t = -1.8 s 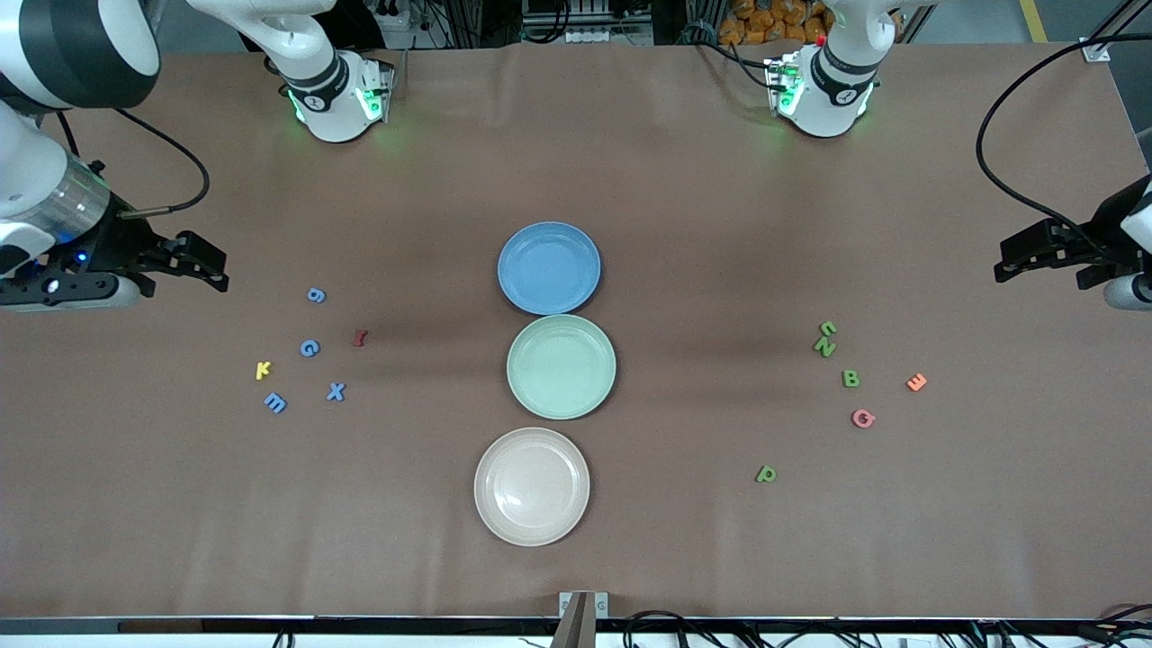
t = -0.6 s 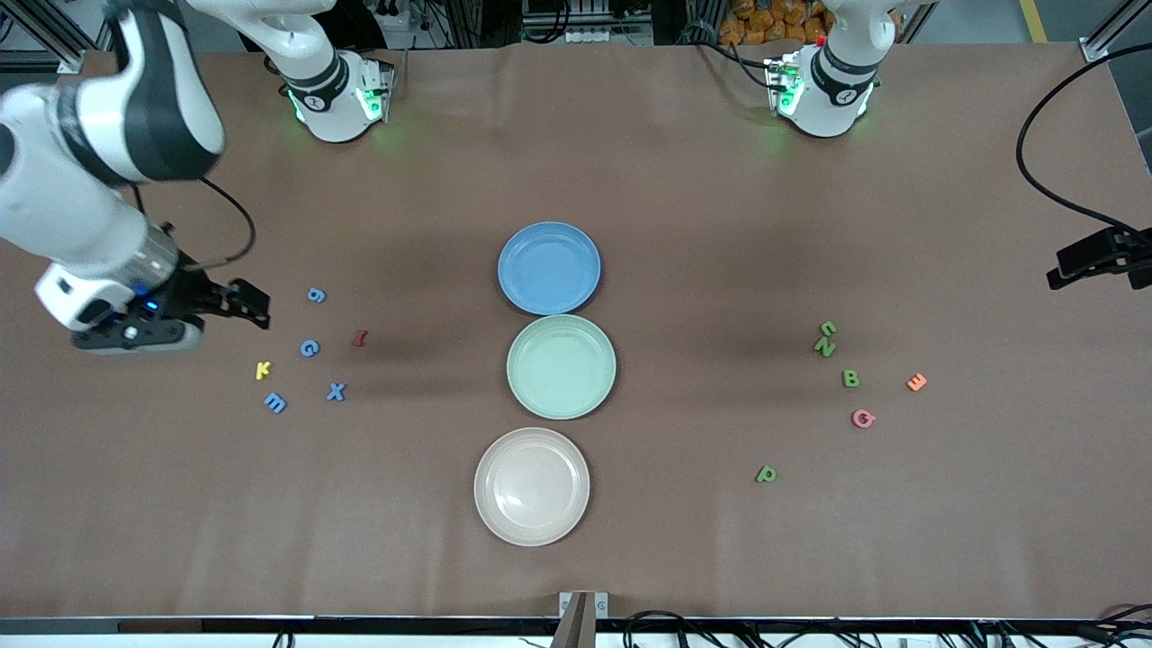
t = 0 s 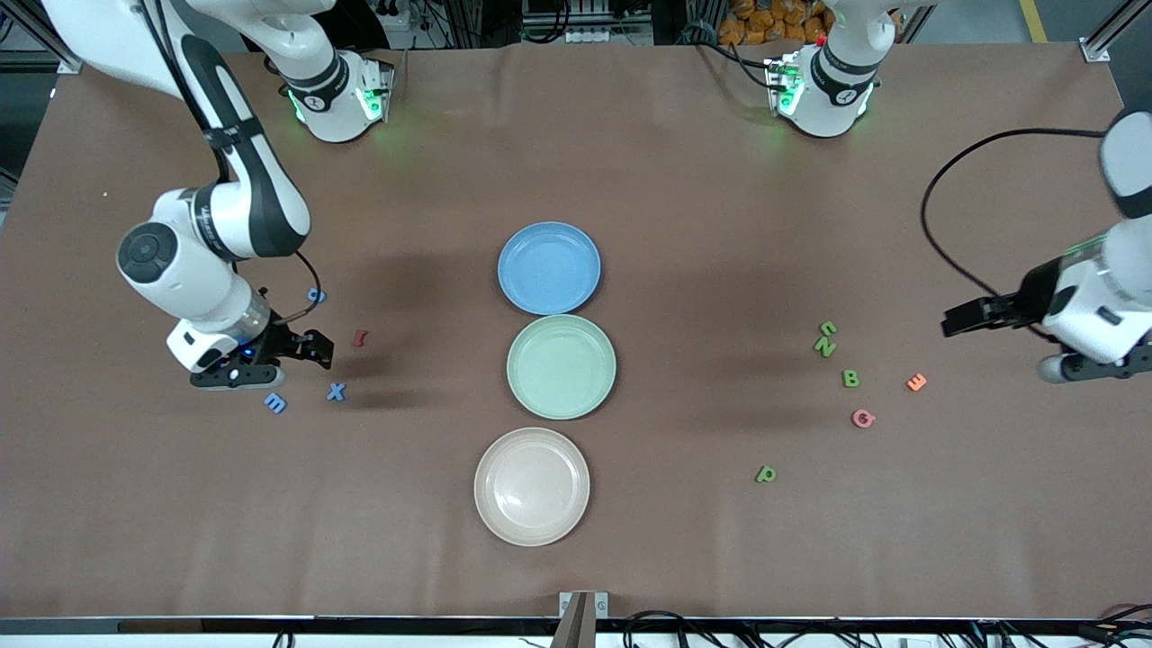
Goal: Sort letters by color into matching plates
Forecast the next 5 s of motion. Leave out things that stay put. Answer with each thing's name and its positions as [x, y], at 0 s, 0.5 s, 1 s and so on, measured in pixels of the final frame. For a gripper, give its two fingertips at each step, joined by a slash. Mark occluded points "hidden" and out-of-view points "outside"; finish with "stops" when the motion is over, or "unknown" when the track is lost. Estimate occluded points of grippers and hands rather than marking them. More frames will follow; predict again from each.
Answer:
blue letter X: [337, 391] [337, 391] [337, 391] [337, 391] hidden hidden hidden hidden hidden [540, 261] [540, 261]
robot's left gripper: [948, 330]/[1010, 321] [898, 360]/[953, 347] [812, 408]/[867, 403] [801, 407]/[856, 419] [766, 391]/[815, 413] [748, 399]/[794, 425] [763, 434]/[810, 460] [749, 451]/[794, 476] [744, 461]/[790, 484] [745, 464]/[787, 486] [756, 478]/[770, 485]
robot's right gripper: [278, 367]/[325, 364] [311, 380]/[350, 379] [310, 385]/[344, 383] [319, 391]/[348, 391] [332, 394]/[346, 394] [332, 395]/[347, 394] [381, 358]/[396, 359] [484, 294]/[498, 297] [529, 250]/[544, 254] [499, 255]/[543, 269] [388, 301]/[436, 311]

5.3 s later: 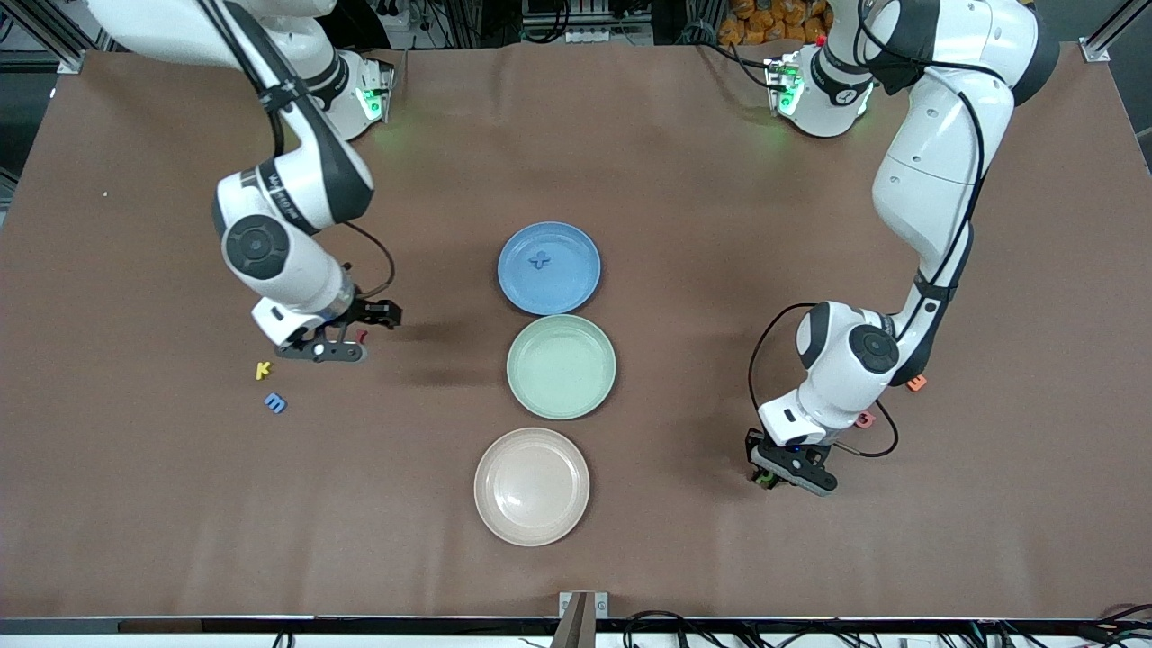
blue letter G: hidden [310, 347] [310, 347] [310, 347] [310, 347] hidden hidden hidden hidden hidden [549, 281]
green letter P: [765, 473] hidden hidden hidden hidden hidden hidden hidden hidden [567, 398] [554, 398]
robot's left gripper: [757, 479]/[770, 486] [757, 472]/[770, 478] [761, 450]/[775, 457] [747, 408]/[761, 415] [704, 393]/[718, 397] [644, 403]/[659, 405] [587, 399]/[602, 399] [570, 387]/[585, 385] [569, 383]/[583, 382] [560, 382]/[591, 378] [594, 389]/[645, 383]
robot's right gripper: [342, 321]/[389, 324] [286, 332]/[332, 327] [266, 343]/[310, 338] [285, 349]/[322, 343] [291, 350]/[321, 346] [303, 352]/[320, 350] [305, 346]/[323, 345] [387, 323]/[405, 324] [465, 283]/[482, 287] [531, 261]/[547, 266] [532, 271]/[557, 280]

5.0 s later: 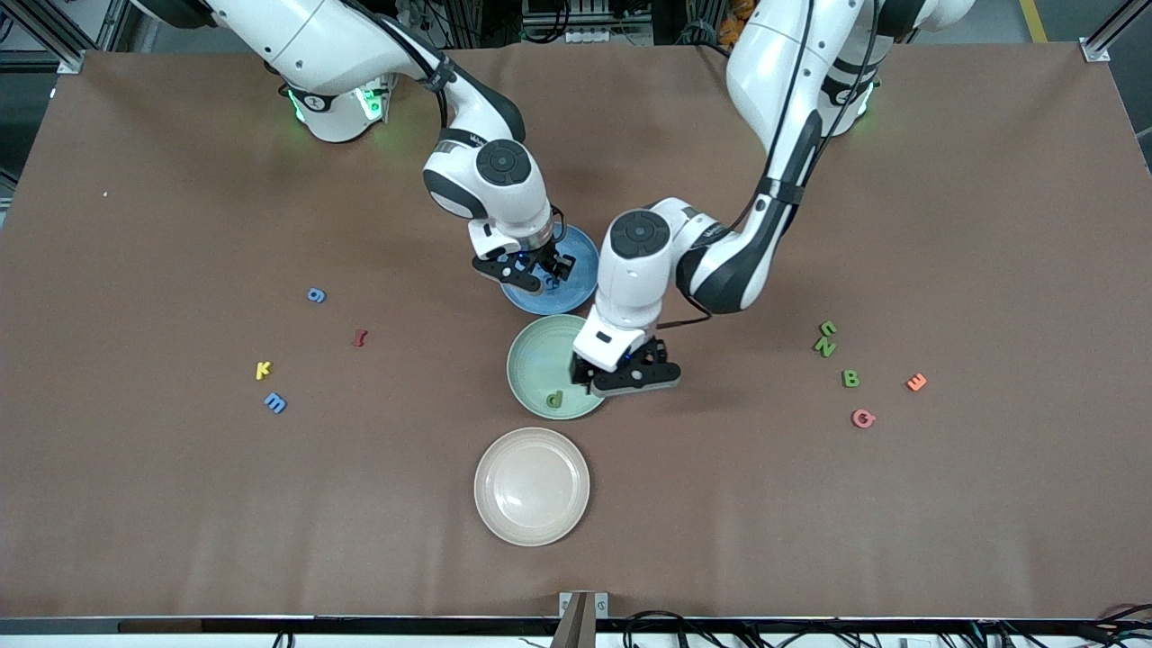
robot's left gripper: [591, 390]/[642, 383] [725, 409]/[780, 400] [793, 377]/[848, 372] [848, 342]/[904, 341] [858, 332]/[916, 331] [872, 311]/[929, 310] [896, 313]/[956, 312] [941, 288]/[1008, 286] [913, 274]/[978, 273] [855, 304]/[911, 299] [823, 319]/[872, 309]
robot's right gripper: [533, 270]/[557, 280] [488, 294]/[531, 310] [394, 320]/[442, 331] [318, 323]/[368, 322] [269, 312]/[318, 305] [294, 296]/[338, 289] [290, 296]/[329, 287] [295, 293]/[328, 285] [301, 293]/[329, 287] stops

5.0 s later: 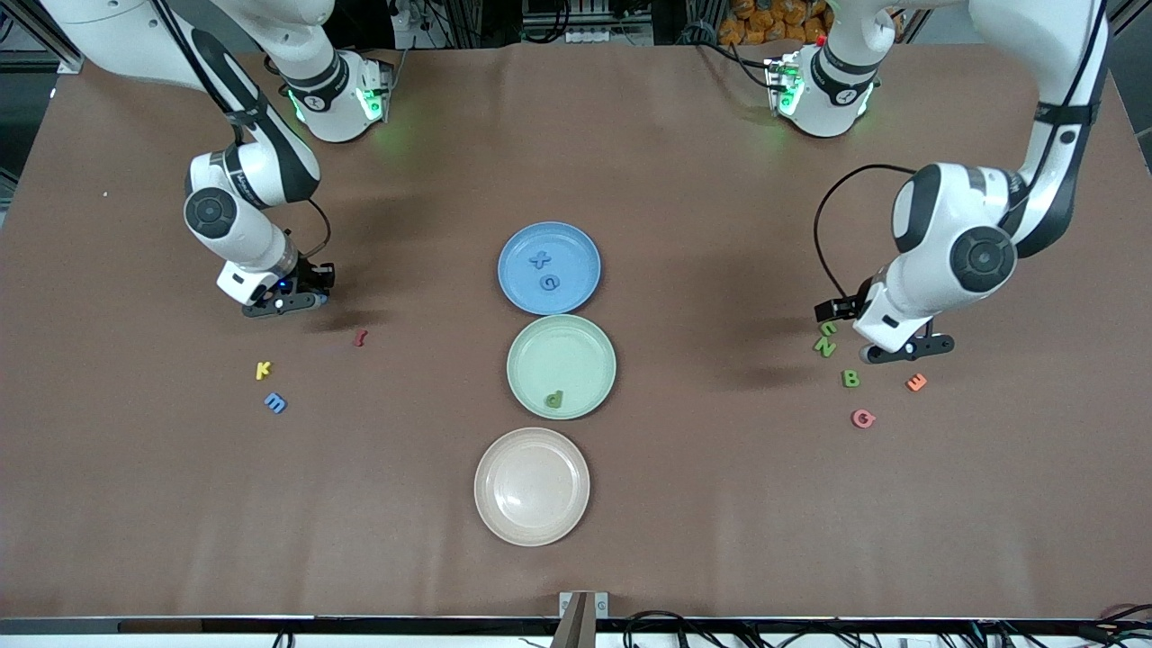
blue letter C: [317, 295] [317, 307] [348, 313] [392, 316] [473, 297] [522, 278] [530, 276] stops
green letter U: [828, 329] hidden hidden [828, 329] [828, 329] [828, 329] hidden hidden hidden hidden [605, 383]
robot's left gripper: [824, 319]/[873, 309] [804, 338]/[847, 321] [804, 335]/[844, 319] [811, 334]/[850, 317] [811, 333]/[851, 316] [819, 331]/[838, 323] [824, 333]/[835, 328] [789, 366]/[800, 360] [702, 376]/[713, 369] [632, 387]/[642, 380] [601, 386]/[610, 378]
robot's right gripper: [308, 294]/[324, 291] [303, 304]/[319, 301] [326, 310]/[342, 309] [379, 310]/[395, 310] [471, 293]/[486, 296] [521, 265]/[536, 268] [505, 264]/[542, 274] [435, 295]/[476, 311] [327, 341]/[371, 345] [250, 371]/[300, 360] [241, 390]/[284, 370]

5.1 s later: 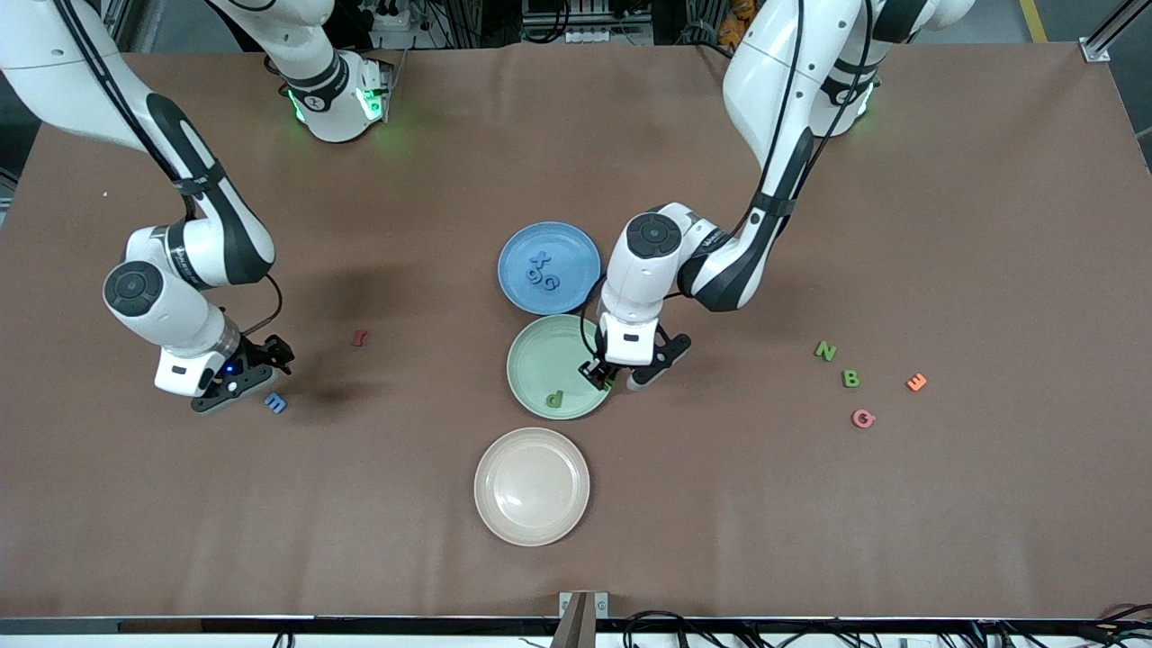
blue letter E: [275, 403] [275, 403] [275, 403] [272, 404] hidden hidden hidden hidden hidden hidden [565, 261]
green letter U: [605, 383] [599, 384] [549, 373] [529, 369] stops
robot's left gripper: [598, 386]/[607, 378] [593, 387]/[602, 380] [580, 389]/[606, 369] [605, 411]/[639, 382] [680, 419]/[717, 388] [721, 377]/[765, 357] [772, 350]/[819, 338] [803, 342]/[852, 340] [809, 343]/[858, 353] [793, 350]/[842, 364] [782, 347]/[823, 378]
robot's right gripper: [242, 392]/[284, 371] [243, 414]/[277, 390] [255, 415]/[282, 395] [262, 412]/[283, 396] [270, 409]/[281, 400] [312, 376]/[325, 369] [403, 313]/[416, 307] [488, 253]/[501, 251] [527, 233]/[541, 233] [548, 244]/[563, 245] [531, 248]/[574, 254]

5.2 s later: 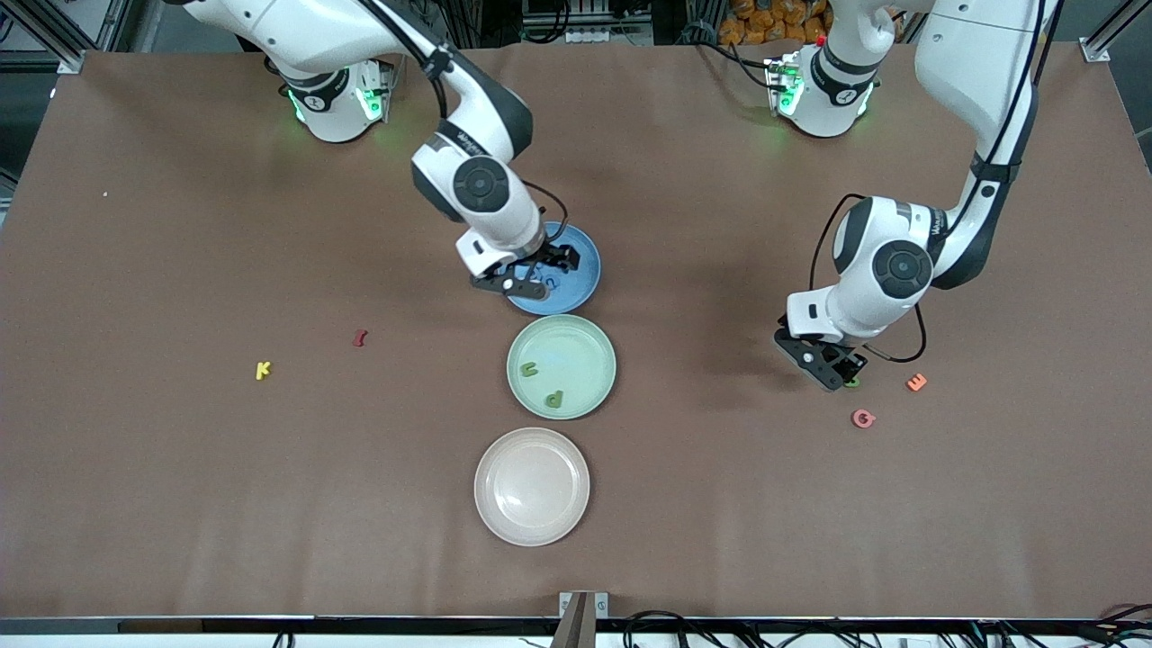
green letter N: hidden hidden hidden hidden hidden hidden hidden hidden hidden [632, 374] [599, 369]
robot's left gripper: [788, 340]/[827, 373] [822, 341]/[864, 365] [803, 337]/[845, 361] [797, 335]/[838, 359] [800, 337]/[838, 359] [810, 346]/[825, 354] [808, 351]/[823, 358] [754, 363]/[771, 368] [703, 372]/[721, 374] [633, 375]/[650, 374] [572, 365]/[588, 364]
robot's right gripper: [520, 258]/[566, 266] [440, 279]/[490, 290] [339, 285]/[397, 289] [237, 302]/[301, 299] [146, 295]/[216, 290] [112, 291]/[185, 284] [103, 280]/[177, 271] [102, 277]/[176, 267] [101, 273]/[175, 264] [92, 269]/[167, 259] [87, 263]/[162, 253]

